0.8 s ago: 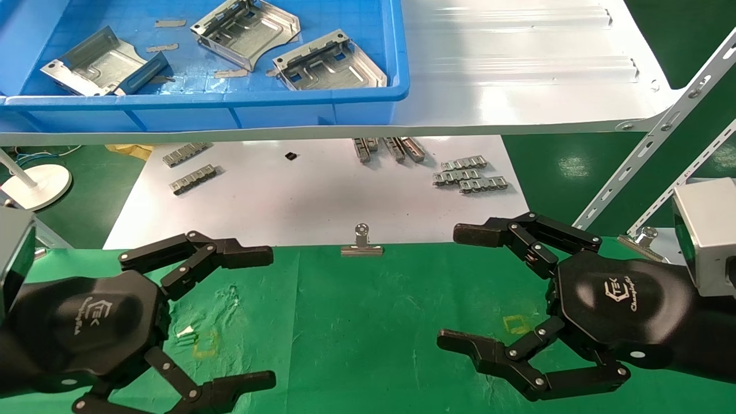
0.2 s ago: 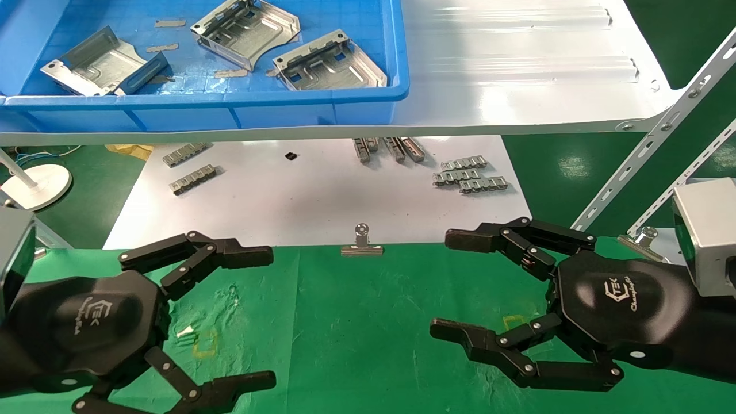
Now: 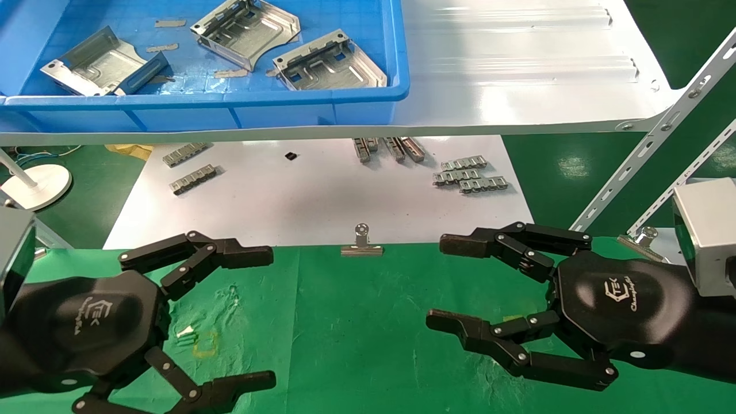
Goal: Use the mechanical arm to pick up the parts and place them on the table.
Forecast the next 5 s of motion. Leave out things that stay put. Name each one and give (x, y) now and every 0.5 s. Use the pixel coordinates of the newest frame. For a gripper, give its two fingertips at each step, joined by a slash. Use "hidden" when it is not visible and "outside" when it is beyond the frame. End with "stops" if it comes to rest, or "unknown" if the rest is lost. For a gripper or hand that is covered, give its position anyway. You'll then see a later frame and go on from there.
stamped metal bracket: (245, 31) (245, 31) (245, 31) (245, 31) (245, 31) (245, 31) (247, 31) (251, 16) (266, 22) (240, 152) (217, 242)
robot's left gripper: (272, 364)/(269, 262) (272, 364)/(269, 262) (271, 292)/(262, 199) (265, 2)/outside outside (257, 18)/outside (251, 11)/outside outside outside (243, 87)/(241, 77) (211, 244)/(212, 234)
robot's right gripper: (437, 320)/(444, 239) (429, 294)/(433, 258) (428, 279)/(429, 271) (428, 278)/(429, 272) (428, 278)/(429, 272) (428, 282)/(429, 268) (430, 302)/(435, 252) (440, 326)/(447, 236) (445, 335)/(453, 231) stops

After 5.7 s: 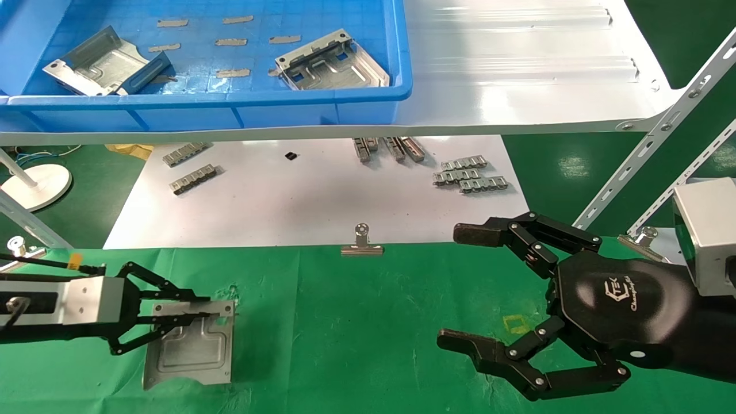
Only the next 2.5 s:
stamped metal bracket: (191, 343) (199, 338) (207, 334) stops
robot's left gripper: (205, 302)/(206, 293) (215, 315)/(216, 300) (223, 313)/(220, 277) (229, 324)/(225, 266) (249, 327)/(244, 259) (264, 331)/(258, 256)

